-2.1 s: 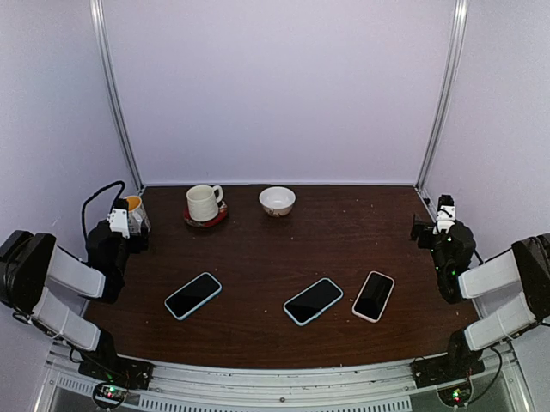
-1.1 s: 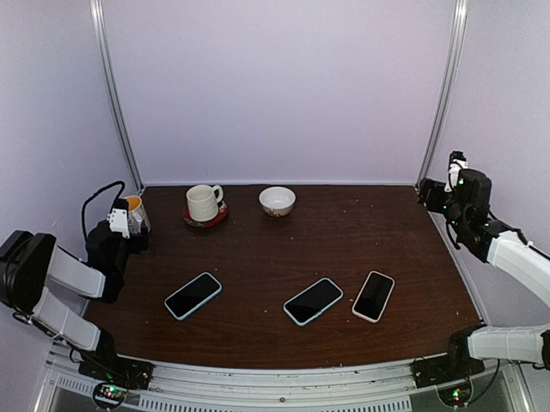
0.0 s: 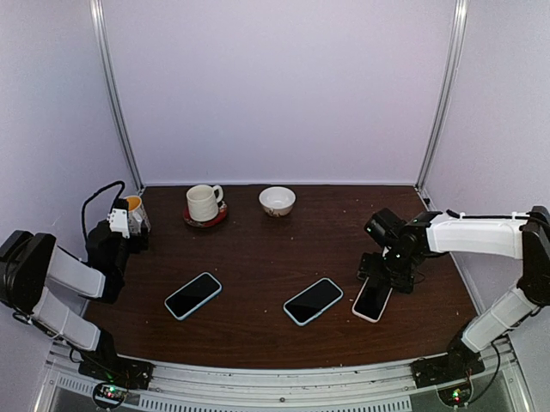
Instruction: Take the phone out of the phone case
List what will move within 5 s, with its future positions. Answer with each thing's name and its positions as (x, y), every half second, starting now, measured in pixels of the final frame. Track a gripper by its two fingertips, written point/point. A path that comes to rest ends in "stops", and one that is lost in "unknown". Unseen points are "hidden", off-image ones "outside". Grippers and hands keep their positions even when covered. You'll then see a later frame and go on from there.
black-screen phone: (373, 296) (373, 296) (372, 295) (367, 288) (364, 271) (358, 268) (358, 259) (346, 254) (330, 256) (327, 259) (332, 260)
pink phone case: (373, 297) (373, 297) (372, 296) (367, 289) (364, 271) (358, 268) (358, 259) (346, 254) (330, 256) (327, 259) (332, 260)
robot's left gripper: (113, 219)/(143, 222) (113, 219)/(143, 222) (113, 219)/(143, 222) (113, 219)/(143, 222) (113, 219)/(143, 222) (109, 219)/(139, 221) (89, 199)/(120, 193) (115, 205)/(138, 196) (201, 226)/(221, 224) (279, 231)/(300, 232) (304, 243)/(322, 245)
robot's right gripper: (362, 279)/(394, 289) (358, 288)/(390, 298) (360, 290)/(385, 296) (353, 283)/(379, 285) (350, 268)/(375, 265) (341, 268)/(364, 258) (346, 259)/(369, 246) (337, 256)/(358, 239) (316, 264)/(336, 242) (318, 270)/(337, 244) (320, 271)/(339, 244)

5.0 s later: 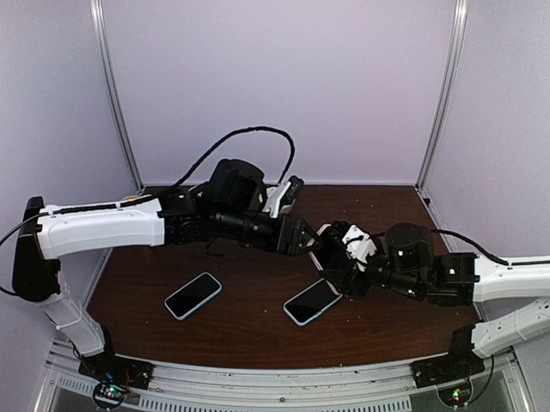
black-screen phone: (332, 260) (332, 261) (332, 262) (326, 255) (309, 208) (293, 150) (301, 135) (311, 130) (314, 125) stops
pink phone case: (332, 260) (332, 261) (332, 262) (326, 255) (309, 208) (293, 150) (301, 135) (311, 130) (314, 125) stops
robot's left gripper: (304, 243)/(322, 245) (316, 244)/(324, 246) (319, 245)/(322, 245) (312, 243)/(316, 244) (288, 192)/(292, 192) (257, 134)/(261, 134) (261, 126)/(263, 125) (267, 124)/(267, 122) (267, 119)/(267, 117) stops
robot's right gripper: (320, 271)/(339, 244) (321, 270)/(340, 244) (322, 272)/(342, 247) (332, 257)/(361, 232) (358, 221)/(388, 213) (357, 202)/(375, 206) (346, 187)/(351, 193) (350, 151)/(345, 160) (348, 129)/(342, 136) (340, 131)/(337, 136) (340, 131)/(339, 133)

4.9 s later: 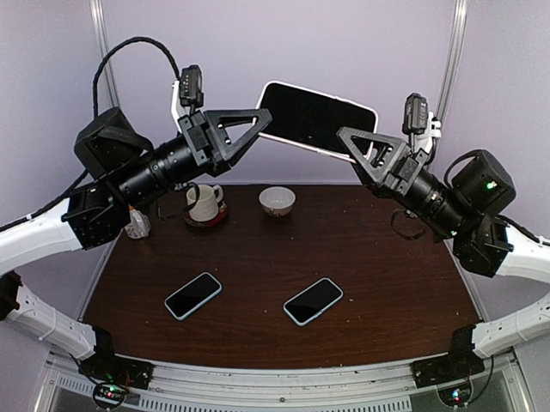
black-screen phone: (317, 121) (321, 149) (330, 183) (324, 221) (306, 258) (304, 278) (306, 282) (310, 286) (311, 294) (312, 302) (311, 308)
pink phone case: (317, 122) (321, 149) (330, 183) (324, 220) (306, 256) (304, 277) (306, 281) (310, 286) (311, 293) (312, 300) (311, 305)
robot's left gripper: (268, 116)/(268, 114) (263, 129)/(270, 118) (206, 128)/(229, 122) (211, 159)/(230, 199) (229, 222)/(222, 278) (256, 262)/(245, 299) (269, 283)/(260, 306) (271, 293)/(267, 303) (271, 295)/(268, 302) (273, 301)/(269, 307) (273, 305)/(268, 310)
robot's right gripper: (340, 131)/(339, 133) (343, 156)/(343, 157) (348, 191)/(350, 191) (340, 221)/(342, 217) (323, 267)/(323, 262) (322, 275)/(321, 269) (323, 278)/(322, 272) (327, 282)/(325, 277) (328, 285)/(327, 280) (329, 294)/(328, 289) (329, 302)/(327, 297)

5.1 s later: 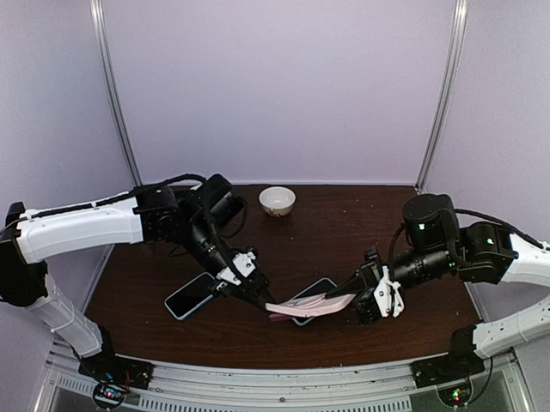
black-screen phone: (311, 309) (308, 304) (303, 299) (297, 299) (296, 273) (298, 226) (295, 183) (275, 180) (273, 175) (272, 170) (270, 165)
pink phone case: (311, 306) (308, 301) (303, 298) (297, 297) (296, 271) (298, 224) (295, 182) (275, 180) (273, 174) (272, 169) (270, 165)
robot's left gripper: (272, 305)/(267, 311) (270, 299)/(266, 304) (263, 287)/(259, 294) (250, 258)/(249, 266) (219, 202)/(234, 245) (183, 186)/(210, 222) (213, 198)/(216, 224) (217, 197)/(212, 208) (224, 197)/(220, 204) (221, 193)/(218, 198) (217, 188)/(214, 192)
robot's right gripper: (329, 303)/(327, 299) (327, 301)/(325, 296) (321, 292)/(319, 287) (317, 298)/(316, 293) (313, 275)/(313, 269) (319, 223)/(320, 220) (316, 184)/(317, 183) (299, 181)/(299, 180) (299, 176)/(299, 175) (297, 172)/(297, 173) (295, 168)/(295, 169)

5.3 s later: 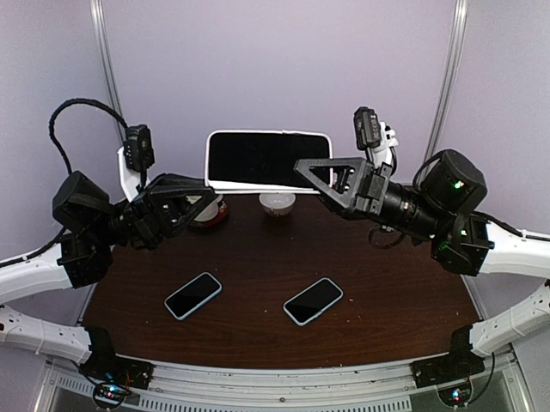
black-screen phone: (268, 162) (270, 161) (265, 163) (265, 167) (265, 189) (269, 210) (302, 197) (313, 182) (302, 199) (296, 203) (293, 202)
pink phone case: (268, 162) (270, 161) (265, 163) (265, 168) (265, 191) (269, 212) (302, 195) (314, 184) (303, 202) (297, 206) (294, 205)
robot's left gripper: (217, 186)/(215, 190) (218, 183)/(216, 187) (217, 187)/(216, 191) (219, 185)/(219, 188) (229, 200)/(230, 201) (214, 204)/(219, 207) (215, 215)/(221, 225) (225, 201)/(226, 198) (239, 209)/(238, 197) (248, 206)/(246, 193) (244, 207)/(241, 194)
robot's right gripper: (296, 166)/(295, 168) (297, 165)/(296, 166) (291, 168)/(289, 170) (290, 164)/(289, 166) (287, 181)/(286, 183) (293, 209)/(293, 210) (324, 196)/(325, 196) (332, 186)/(334, 187) (323, 203)/(323, 206) (315, 206)/(315, 209) (313, 205)/(314, 207)

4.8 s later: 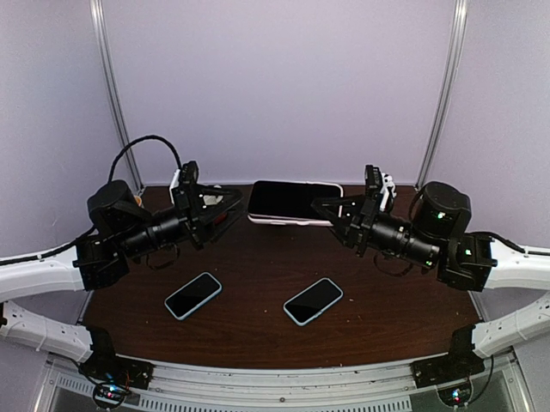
black-screen phone: (295, 201) (290, 204) (283, 207) (278, 211) (280, 218) (283, 226) (283, 225) (280, 220) (282, 221) (290, 218) (293, 210)
pink phone case: (296, 204) (291, 207) (285, 210) (280, 214) (283, 221) (285, 228) (285, 229) (283, 225) (285, 225) (292, 220) (295, 212)
robot's left gripper: (244, 206)/(241, 193) (250, 210)/(249, 197) (259, 206)/(258, 196) (262, 206)/(261, 199) (268, 215)/(266, 209) (273, 223)/(270, 213) (267, 230)/(266, 224) (252, 220)/(254, 223) (248, 222)/(251, 228) (259, 229)/(260, 225) (272, 232)/(272, 231)
robot's right gripper: (314, 203)/(315, 206) (307, 209)/(307, 211) (302, 211)/(303, 213) (298, 212)/(298, 214) (305, 213)/(305, 215) (301, 218)/(301, 220) (305, 220)/(305, 222) (301, 213)/(301, 216) (300, 213)/(300, 216) (314, 210)/(314, 211) (314, 209)/(314, 210)

